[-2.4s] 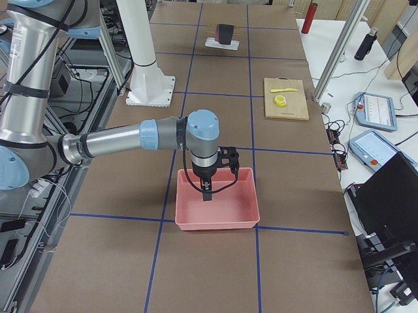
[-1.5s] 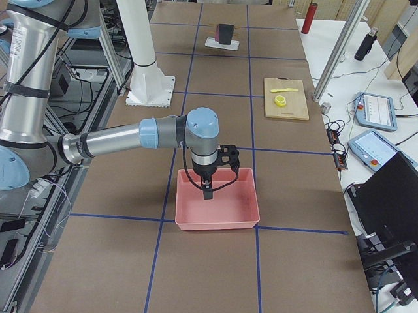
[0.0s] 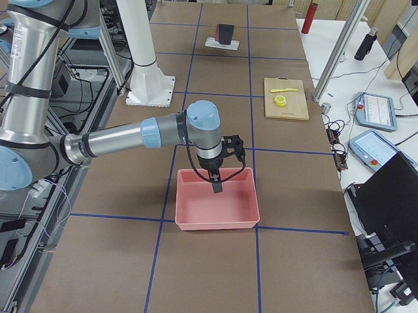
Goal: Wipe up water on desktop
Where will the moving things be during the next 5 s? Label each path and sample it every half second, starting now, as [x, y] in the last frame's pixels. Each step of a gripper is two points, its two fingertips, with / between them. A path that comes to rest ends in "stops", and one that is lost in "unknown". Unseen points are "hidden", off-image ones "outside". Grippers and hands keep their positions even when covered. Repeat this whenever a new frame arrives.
robot's left gripper: outside outside [240, 5]/[237, 9] [235, 17]/[232, 20] [233, 24]/[230, 27] [232, 27]/[231, 28] [232, 27]/[231, 28] [232, 26]/[231, 27] [232, 26]/[232, 27] [232, 25]/[232, 25] [235, 22]/[235, 22]

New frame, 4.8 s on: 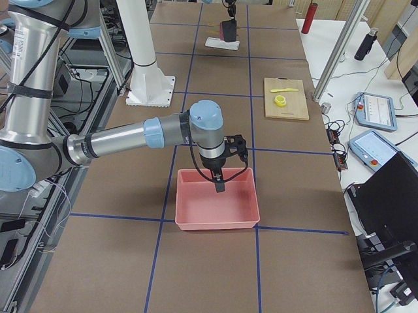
dark grey and pink cloth: [229, 31] [235, 31] [241, 35] [245, 48] [245, 53] [245, 57] [243, 59] [240, 60] [236, 60] [235, 61] [238, 63]
robot's left gripper: [234, 23]/[234, 23] [237, 22]/[237, 22] [246, 25]/[246, 25] [249, 38]/[249, 38] [248, 51]/[248, 50] [250, 49]/[250, 49] [245, 48]/[246, 48] [238, 49]/[238, 49] [236, 49]/[236, 49] [236, 50]/[236, 50] [234, 51]/[240, 48]
robot's right gripper: [215, 169]/[220, 190] [217, 166]/[223, 187] [226, 150]/[236, 169] [234, 119]/[248, 132] [237, 93]/[251, 102] [231, 77]/[244, 83] [227, 70]/[239, 74] [228, 70]/[237, 73] [230, 72]/[237, 74] [233, 73]/[234, 73] [238, 73]/[238, 73]

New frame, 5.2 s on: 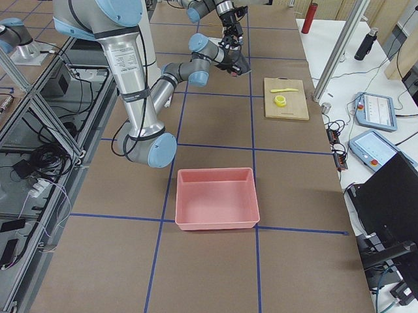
dark grey and pink cloth: [239, 64] [246, 72] [249, 83] [246, 97] [234, 109] [222, 120] [219, 119] [221, 112] [222, 106] [221, 102] [216, 111]
robot's left gripper: [235, 49]/[241, 47] [239, 39]/[241, 42] [244, 17]/[242, 23] outside/[241, 1] outside stops
robot's right gripper: [241, 73]/[241, 74] [249, 80]/[249, 81] [248, 93]/[249, 94] [244, 106]/[244, 106] [234, 115]/[234, 115] [217, 126]/[217, 127] [211, 136]/[211, 136] [214, 124]/[214, 125] [219, 106]/[219, 106] [216, 101]/[216, 102] [210, 119]/[210, 119]

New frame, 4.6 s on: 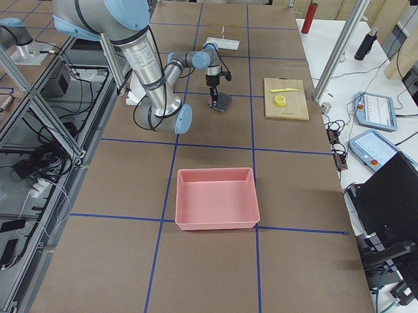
dark grey and pink cloth: [220, 102] [215, 113] [211, 125] [211, 121] [216, 100] [221, 95] [227, 105] [232, 115] [227, 136] [211, 170] [214, 181]
robot's right gripper: [215, 106]/[215, 106] [211, 120]/[211, 120] [205, 137]/[205, 137] [206, 123]/[206, 123] [214, 96]/[214, 97] [207, 105]/[207, 105] [214, 114]/[214, 114] [233, 112]/[233, 113] [216, 139]/[216, 140] [202, 182]/[202, 183] [205, 193]/[205, 194]

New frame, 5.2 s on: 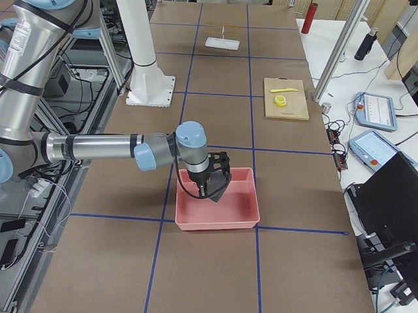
dark grey and pink cloth: [215, 185] [213, 190] [211, 195] [210, 200] stops
robot's right gripper: [205, 192]/[205, 193] [204, 185]/[206, 197] [206, 179]/[210, 198] [226, 176]/[231, 195] [238, 186]/[242, 207] [226, 203]/[228, 225] [225, 200]/[228, 221] [221, 198]/[225, 219] stops

